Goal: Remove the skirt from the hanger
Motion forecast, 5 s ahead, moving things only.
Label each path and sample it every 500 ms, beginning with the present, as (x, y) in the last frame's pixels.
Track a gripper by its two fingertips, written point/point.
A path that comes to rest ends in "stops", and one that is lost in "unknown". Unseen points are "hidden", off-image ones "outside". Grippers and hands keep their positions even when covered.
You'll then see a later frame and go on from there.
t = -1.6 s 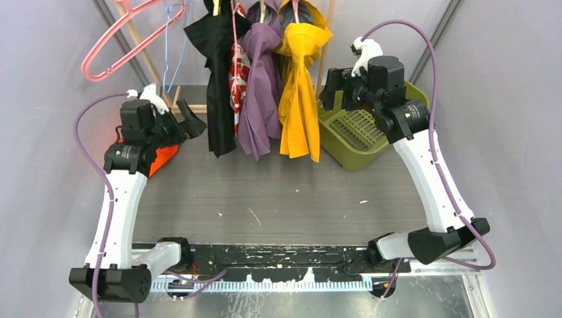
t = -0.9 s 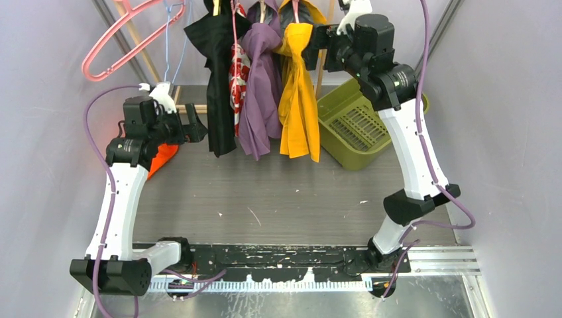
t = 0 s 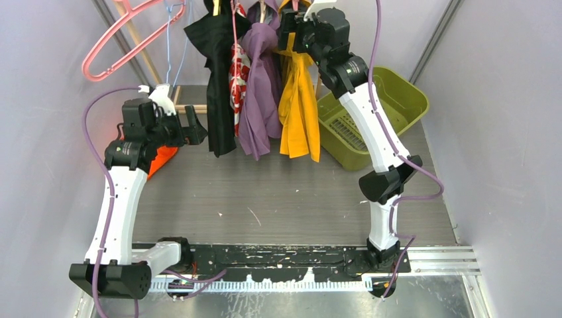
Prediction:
yellow pleated skirt: (300, 81) (299, 80) (297, 80) (296, 79) (300, 77) (304, 75) (307, 73) (308, 71) (308, 73) (306, 77) (308, 91)
pink plastic hanger: (296, 9) (296, 9) (295, 9) (295, 9) (298, 9) (302, 9) (301, 10) (301, 12) (298, 16) (293, 23) (289, 41)
robot's left gripper: (180, 134)/(206, 132) (181, 138)/(207, 136) (181, 138)/(207, 137) (181, 140)/(207, 139) (180, 143)/(206, 141) (179, 143)/(206, 142) (179, 143)/(206, 141) (180, 143)/(206, 141) stops
robot's right gripper: (277, 31)/(305, 28) (281, 21)/(309, 19) (284, 20)/(311, 20) (287, 15)/(311, 16) (293, 21)/(298, 21) (303, 20)/(305, 20) (305, 15)/(307, 14) (304, 15)/(307, 14) (305, 13)/(307, 13) (295, 17)/(297, 16) (286, 55)/(288, 54)

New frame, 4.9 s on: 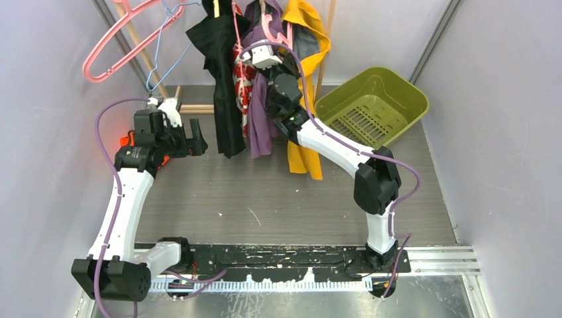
yellow pleated skirt: (306, 88) (323, 118) (341, 148) (350, 167) (352, 173) (349, 171) (344, 167) (339, 164) (334, 160) (305, 163) (273, 157)
pink plastic hanger: (286, 39) (310, 59) (333, 80) (345, 95) (349, 102) (352, 97) (355, 89) (359, 80) (362, 72) (361, 73) (369, 77)
robot's left gripper: (181, 147)/(207, 145) (186, 125)/(211, 126) (240, 87)/(260, 97) (299, 89)/(314, 106) (298, 98)/(318, 115) (303, 97)/(313, 105) (306, 78)/(307, 79) (288, 73)/(289, 73) (309, 86)/(309, 86) (311, 79)/(312, 80) (291, 72)/(292, 72)
robot's right gripper: (288, 51)/(290, 50) (328, 55)/(331, 54) (348, 82)/(352, 81) (341, 108)/(344, 108) (342, 112)/(345, 111) (348, 117)/(351, 116) (347, 124)/(350, 123) (348, 127)/(351, 126) (363, 94)/(366, 94) (357, 62)/(360, 62) (372, 70)/(375, 70)

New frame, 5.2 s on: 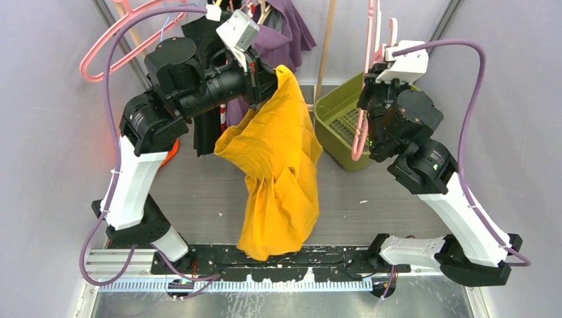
yellow pleated skirt: (276, 163) (264, 159) (253, 154) (257, 149) (257, 149) (257, 151) (254, 153) stops
pink plastic hanger: (369, 76) (341, 62) (314, 48) (308, 39) (306, 33) (303, 30) (303, 23) (306, 15) (299, 22) (292, 26) (291, 25)
robot's left gripper: (289, 76)/(289, 76) (258, 76)/(258, 77) (250, 75)/(251, 76) (250, 80)/(251, 80) (248, 81)/(249, 81) (243, 82)/(243, 82) (240, 82)/(241, 83) (241, 83)/(242, 84) (244, 86)/(245, 87) stops
robot's right gripper: (371, 69)/(374, 70) (328, 71)/(331, 71) (313, 36)/(316, 36) (305, 29)/(308, 28) (307, 14)/(310, 14) (305, 11)/(307, 11) (302, 11)/(304, 11) outside (304, 11)/(306, 12) (297, 9)/(299, 10) (298, 8)/(300, 9)

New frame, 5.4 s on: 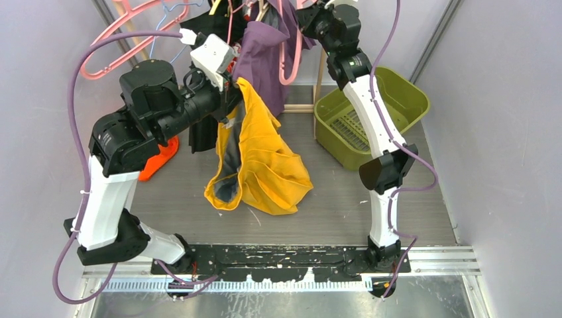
yellow pleated skirt: (256, 156) (255, 154) (254, 152) (256, 150) (258, 150) (258, 151) (257, 154) (252, 155) (243, 155) (246, 152) (253, 150)
pink plastic hanger: (291, 25) (288, 21) (285, 18) (291, 22) (300, 29) (301, 38) (297, 49) (298, 47) (300, 37) (307, 30) (314, 26)
robot's left gripper: (247, 87)/(248, 88) (247, 84)/(248, 85) (242, 81)/(243, 82) (243, 80)/(244, 81) (248, 80)/(249, 81) (243, 84)/(244, 85) (245, 86)/(246, 87) (238, 91)/(239, 92) (226, 84)/(227, 85) (231, 84)/(232, 85) (244, 83)/(245, 83)
robot's right gripper: (297, 12)/(298, 13) (295, 7)/(297, 8) (294, 4)/(295, 5) outside outside/(311, 3) outside/(305, 0) (295, 20)/(297, 20) (302, 8)/(304, 8) (300, 3)/(302, 3) outside outside

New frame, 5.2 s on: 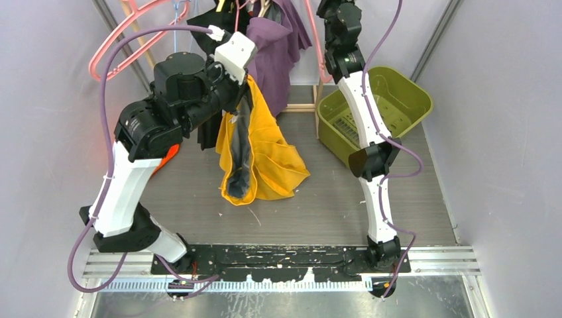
yellow pleated skirt: (256, 148) (259, 144) (259, 143) (256, 147) (254, 152) (254, 156) (265, 141) (285, 111) (303, 83) (315, 64) (294, 79)
pink plastic hanger: (318, 25) (317, 26) (319, 28) (315, 40) (321, 66) (338, 101) (353, 114) (366, 109) (379, 110) (390, 114) (387, 110)
robot's left gripper: (248, 82)/(249, 82) (253, 76)/(254, 76) (252, 75)/(253, 76) (250, 81)/(250, 81) (243, 85)/(244, 86) (241, 90)/(242, 91) (259, 90)/(260, 91) (271, 35)/(272, 36) outside outside outside
robot's right gripper: outside outside outside outside (313, 25)/(315, 25) (332, 58)/(334, 58) (325, 68)/(327, 67) (353, 65)/(355, 65) (417, 64)/(419, 65) (425, 67)/(427, 68) (418, 67)/(419, 68)

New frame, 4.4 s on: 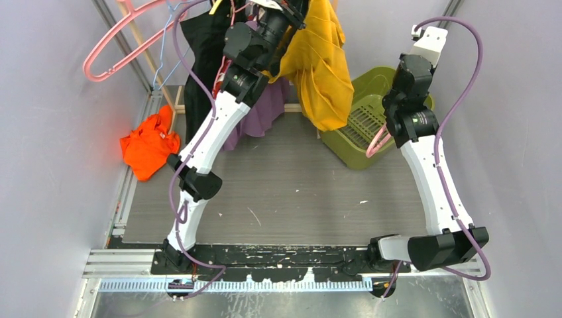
yellow pleated skirt: (318, 62) (296, 78) (295, 77) (295, 76) (276, 90) (255, 106) (251, 111) (249, 114) (253, 110) stops
pink plastic hanger: (390, 114) (387, 111) (377, 97) (366, 82) (369, 81) (373, 81) (362, 70) (351, 59) (336, 43) (329, 39) (319, 38)
robot's left gripper: outside outside outside outside (232, 6)/(233, 6) (241, 21)/(242, 21) (248, 27)/(249, 28) (242, 28)/(243, 28) (233, 26)/(235, 27) (230, 26)/(231, 27) (236, 29)/(237, 29)
robot's right gripper: (425, 67)/(427, 68) (418, 68)/(420, 68) (412, 64)/(414, 64) (366, 35)/(368, 35) (351, 17)/(353, 17) (362, 30)/(364, 29) (355, 17)/(357, 16) (343, 6)/(345, 6) outside outside outside

